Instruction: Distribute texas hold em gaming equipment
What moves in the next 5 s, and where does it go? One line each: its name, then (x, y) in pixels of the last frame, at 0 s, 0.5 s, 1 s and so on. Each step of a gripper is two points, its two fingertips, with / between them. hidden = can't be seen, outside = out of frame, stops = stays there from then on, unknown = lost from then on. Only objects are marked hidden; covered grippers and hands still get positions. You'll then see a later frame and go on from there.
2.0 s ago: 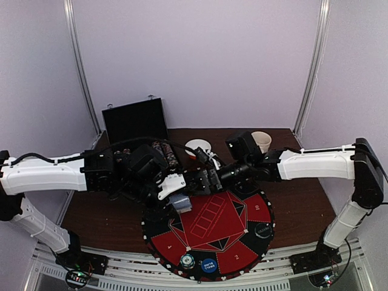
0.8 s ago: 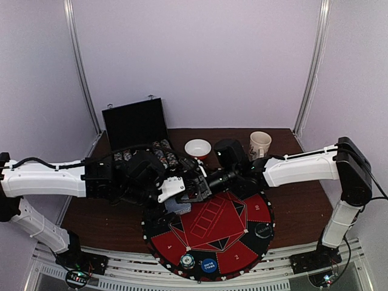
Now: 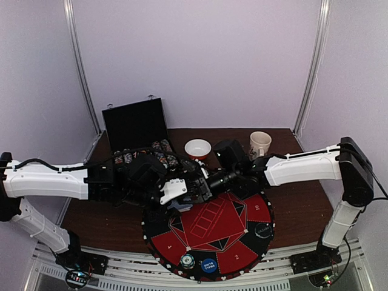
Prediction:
deck of blue-backed cards: (180, 204) (179, 206) (178, 207) (178, 209) (167, 203) (159, 195) (155, 192) (155, 191) (159, 190) (165, 189) (168, 189)
blue-backed playing card: (180, 202) (180, 204) (179, 205) (179, 207) (188, 175) (190, 181) (186, 182) (182, 181) (183, 181) (183, 181) hidden
blue-backed playing card: hidden hidden hidden hidden (166, 202) (159, 195) (155, 191) (155, 190) (159, 189) (165, 187) (168, 187)
left gripper: (182, 197)/(176, 212) (181, 199)/(175, 213) (179, 202)/(174, 215) (178, 204)/(173, 216) (170, 197)/(163, 211) (163, 188)/(156, 203) (159, 184)/(153, 199) (159, 184)/(152, 198) (163, 182)/(157, 197) (169, 181)/(163, 196) (171, 182)/(165, 197)
right gripper: (179, 196)/(181, 202) (179, 198)/(181, 202) (180, 199)/(181, 202) (182, 199)/(182, 201) (198, 169)/(199, 172) (198, 179)/(199, 181) (194, 182)/(195, 185) (189, 178)/(192, 186) (186, 170)/(189, 179) (181, 167)/(183, 174) (168, 178)/(171, 185)

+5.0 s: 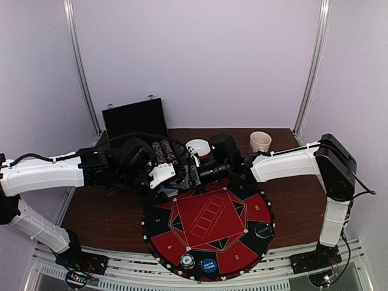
blue-backed playing card: (168, 187) (170, 188) (173, 189) (206, 198) (238, 218) (244, 259) (237, 266) (233, 264) stops
right gripper: (167, 178)/(170, 186) (172, 184)/(173, 187) (176, 184)/(177, 187) (209, 191)/(210, 194) (240, 210)/(241, 213) (241, 252)/(243, 253) (231, 258)/(234, 259) (223, 256)/(234, 255) (221, 238)/(236, 238) (209, 186)/(217, 192) (179, 168)/(183, 175)

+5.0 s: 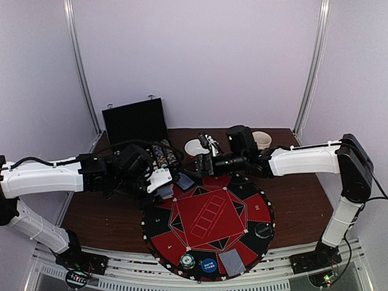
deck of blue-backed cards: (164, 192) (165, 190) (165, 190) (164, 190) (163, 191) (158, 189) (154, 188) stops
blue-backed playing card: (164, 190) (165, 189) (165, 189) (167, 189) (174, 188) (187, 162) (187, 171) (186, 177) stops
blue-backed playing card: hidden hidden hidden hidden (162, 190) (158, 188) (154, 187) stops
left gripper: (169, 185)/(161, 199) (169, 184)/(162, 199) (169, 183)/(162, 198) (168, 183)/(161, 199) (167, 185)/(160, 199) (162, 182)/(155, 197) (158, 180)/(151, 195) stops
right gripper: (181, 167)/(184, 174) (167, 179)/(171, 186) (169, 184)/(170, 187) (172, 183)/(173, 186) (179, 181)/(180, 183) (192, 158)/(192, 161) (190, 170)/(191, 172) (190, 176)/(191, 179) (188, 177)/(191, 183) (188, 170)/(193, 182) (188, 157)/(195, 169)

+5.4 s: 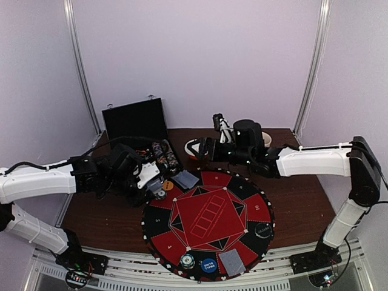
deck of blue-backed cards: (154, 185) (165, 183) (169, 183) (169, 185) (168, 188) (168, 188) (167, 189) (166, 189) stops
blue-backed playing card: (154, 184) (165, 181) (169, 181) (169, 183) (168, 186) (168, 186) (170, 187) (173, 186) (189, 177) (221, 198) (244, 247)
left gripper: (158, 178)/(152, 193) (168, 176)/(163, 192) (173, 175)/(167, 192) (173, 177)/(167, 193) (173, 180)/(166, 195) (173, 182)/(165, 196) (172, 183)/(164, 197) (170, 184)/(163, 197) stops
right gripper: (187, 145)/(195, 157) (183, 158)/(186, 165) (172, 170)/(175, 177) (168, 175)/(171, 182) (169, 180)/(170, 184) (171, 182)/(172, 185) (174, 182)/(175, 185) (179, 180)/(180, 183) (196, 171)/(197, 173) (226, 191)/(228, 193) (245, 238)/(247, 240)

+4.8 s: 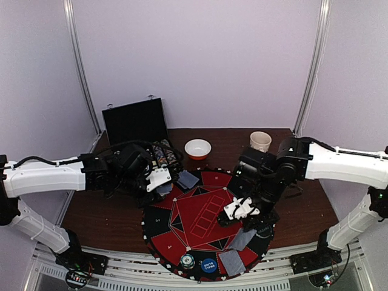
blue-backed playing card: (242, 238) (247, 258) (243, 261) (239, 261) stops
right gripper: (244, 229)/(246, 231) (246, 251)/(249, 252) (238, 252)/(240, 253) (232, 252)/(236, 252) (228, 253)/(236, 252) (222, 244)/(237, 243) (211, 172)/(224, 182) (193, 159)/(197, 168) (173, 173)/(179, 180) (165, 177)/(169, 185) (163, 179)/(165, 184)

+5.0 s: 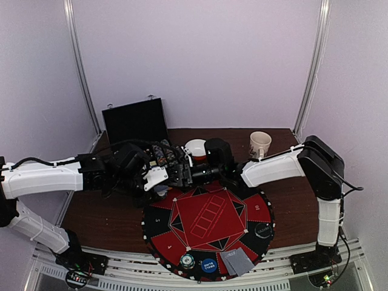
red diamonds playing card: (161, 186) (161, 186) (164, 185) (176, 172) (188, 178) (199, 191) (208, 205) (201, 221) (196, 232) stops
right gripper: (162, 179)/(165, 184) (167, 181)/(168, 184) (170, 180)/(170, 182) (182, 166)/(183, 169) (194, 172)/(194, 175) (203, 185)/(204, 188) (211, 199)/(212, 202) (207, 222)/(206, 224) (205, 236)/(204, 238) stops

